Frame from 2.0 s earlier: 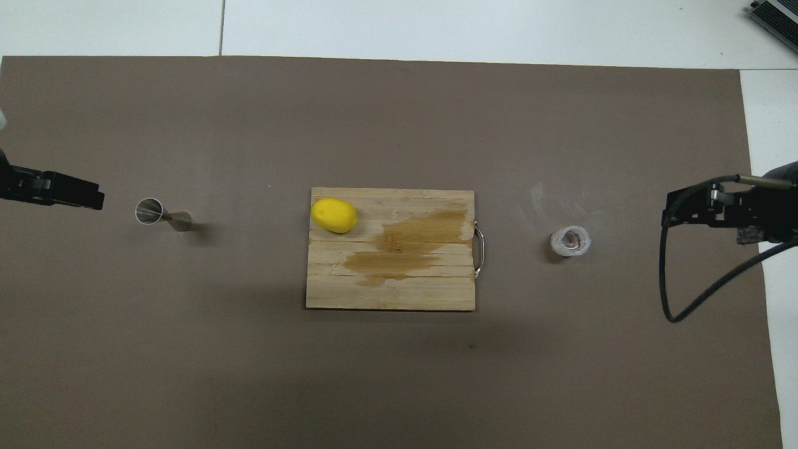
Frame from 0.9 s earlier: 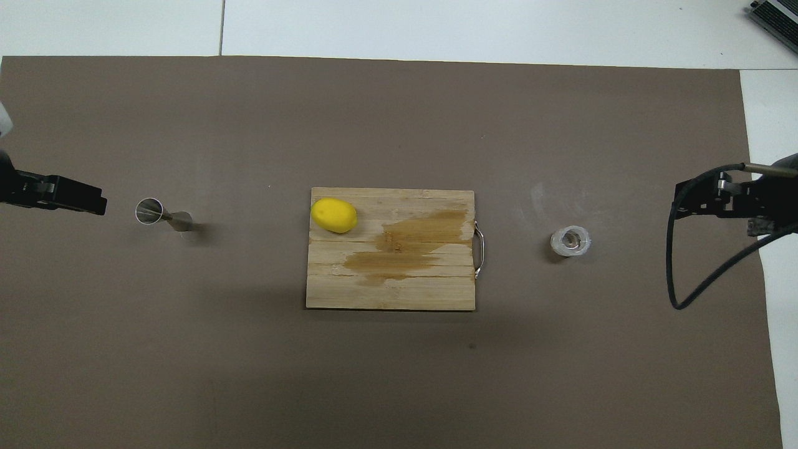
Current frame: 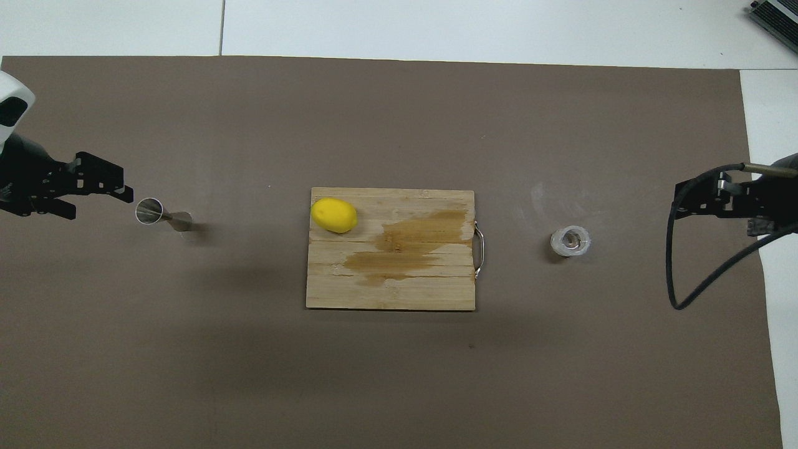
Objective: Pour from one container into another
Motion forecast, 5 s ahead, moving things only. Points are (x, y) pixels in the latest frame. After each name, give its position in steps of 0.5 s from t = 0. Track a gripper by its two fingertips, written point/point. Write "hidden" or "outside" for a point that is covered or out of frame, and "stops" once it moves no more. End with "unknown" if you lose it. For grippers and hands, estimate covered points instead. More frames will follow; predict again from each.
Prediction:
robot's left gripper: (131, 195)/(82, 220) (134, 192)/(102, 233) (130, 183)/(114, 231) (144, 188)/(133, 234) (155, 193)/(147, 237) (160, 188)/(155, 233) (164, 190)/(159, 235) (165, 195)/(161, 233) (167, 200)/(163, 232) (165, 205)/(162, 228) (164, 204)/(162, 226)

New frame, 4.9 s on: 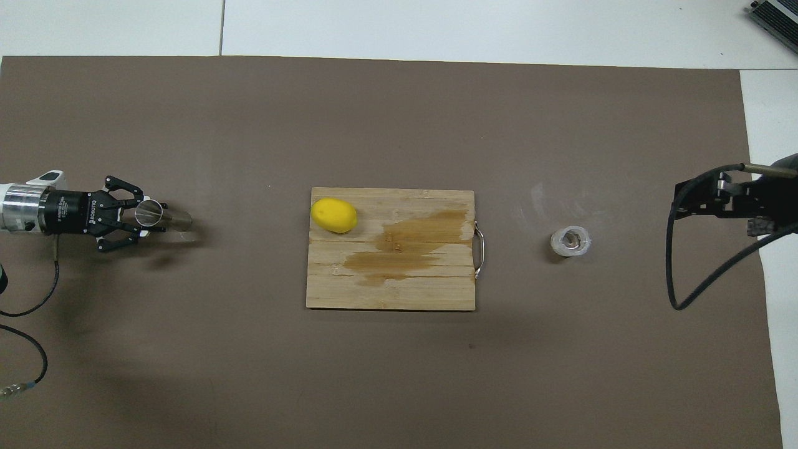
metal jigger: (163, 216) (163, 216) (163, 216) (164, 213) (171, 204) (191, 188) (215, 181) (307, 181) (393, 193) (433, 219) (413, 229)
robot's left gripper: (164, 205)/(162, 227) (164, 202)/(162, 224) (165, 203)/(164, 223) (167, 203)/(166, 221) (172, 191)/(172, 209) (191, 175)/(191, 194) (274, 161)/(275, 180) (356, 166)/(359, 186) (418, 184)/(422, 203) (436, 207)/(440, 225) (402, 224)/(406, 242)
robot's right gripper: (751, 225)/(678, 209) (751, 225)/(678, 209) (751, 225)/(678, 209) (751, 225)/(678, 209) (751, 225)/(678, 209) (751, 225)/(678, 209) (751, 225)/(678, 209) (751, 225)/(678, 210) (745, 232)/(673, 218) (737, 239)/(666, 224) (726, 244)/(656, 232)

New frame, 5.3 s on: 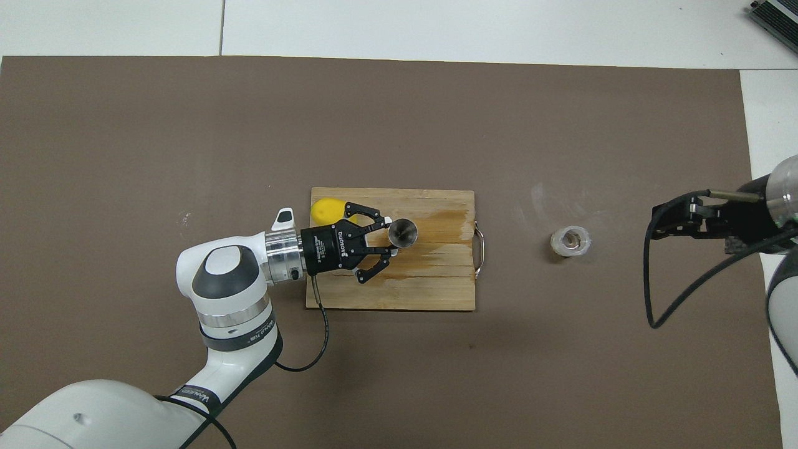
metal jigger: (401, 234) (394, 251) (387, 262) stops
robot's left gripper: (397, 237)/(400, 255) (389, 245)/(392, 262) (390, 249)/(393, 265) (389, 245)/(393, 269) (381, 234)/(390, 278) (376, 228)/(386, 274) (356, 222)/(363, 269) (319, 201)/(319, 252) (257, 176)/(248, 230) (212, 159)/(192, 211) (189, 160)/(152, 199)
robot's right gripper: (725, 248)/(655, 235) (724, 246)/(654, 235) (724, 247)/(654, 236) (724, 247)/(654, 235) (723, 245)/(654, 237) (711, 237)/(646, 242) (688, 233)/(634, 257) (658, 224)/(623, 266) (622, 224)/(605, 271) (594, 209)/(587, 256) (571, 207)/(570, 252)

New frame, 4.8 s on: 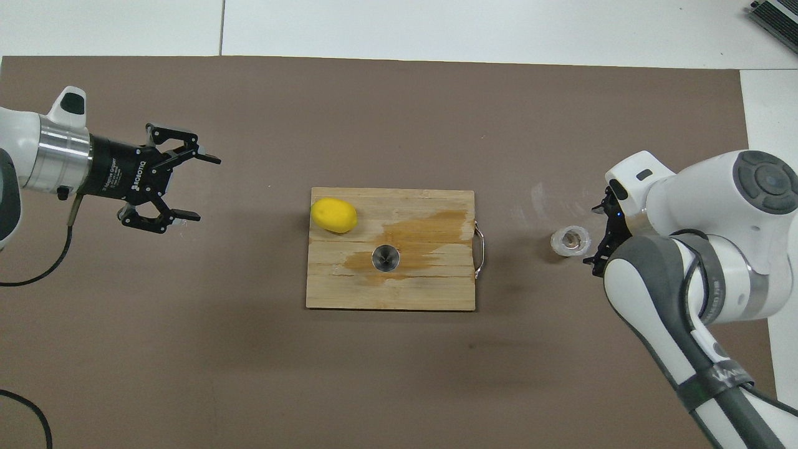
small clear cup: (570, 241) (570, 241) (570, 241) (570, 241) (570, 241) (570, 241) (570, 241) (568, 243) (563, 239) (539, 228) (521, 225)
robot's left gripper: (197, 158)/(168, 204) (178, 155)/(131, 185) (156, 154)/(96, 161) (145, 182)/(78, 180) (134, 186)/(65, 178) (123, 197)/(56, 191) (103, 200)/(32, 194) (92, 206)/(21, 198) stops
robot's right gripper: (576, 205)/(573, 250) (577, 212)/(576, 256) (573, 220)/(574, 263) (569, 220)/(570, 263) (564, 222)/(564, 265) (562, 224)/(562, 266) (559, 229)/(560, 258) (558, 232)/(558, 255) (550, 225)/(550, 250) (528, 215)/(526, 240) (501, 214)/(497, 240)

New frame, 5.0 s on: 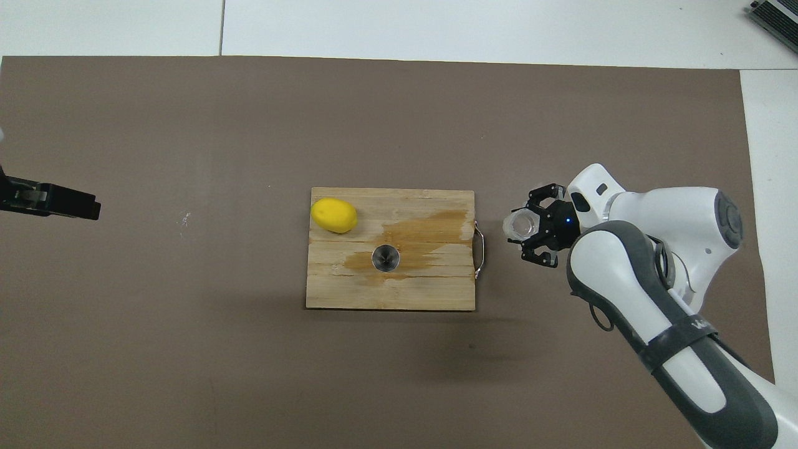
small clear cup: (521, 224) (485, 226) (454, 243) (443, 247) (432, 251) (423, 248) hidden hidden hidden (418, 243) (418, 244)
robot's right gripper: (500, 214)/(497, 240) (482, 215)/(477, 241) (451, 231)/(448, 259) (441, 236)/(438, 265) (430, 236)/(426, 264) (431, 232)/(427, 260) (427, 230)/(423, 259) (426, 233)/(424, 262) (420, 230)/(418, 259) stops

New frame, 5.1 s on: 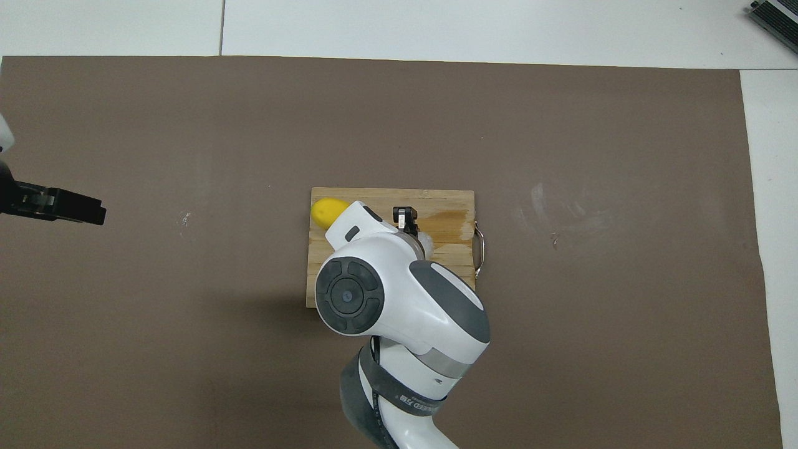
robot's right gripper: (416, 228)/(417, 257) (415, 231)/(417, 259) (417, 226)/(420, 254) (413, 229)/(417, 257) (414, 228)/(419, 257) (414, 228)/(419, 257) (415, 228)/(419, 257) (414, 232)/(417, 261) (422, 229)/(421, 258) (428, 221)/(425, 251) (445, 210)/(441, 239)

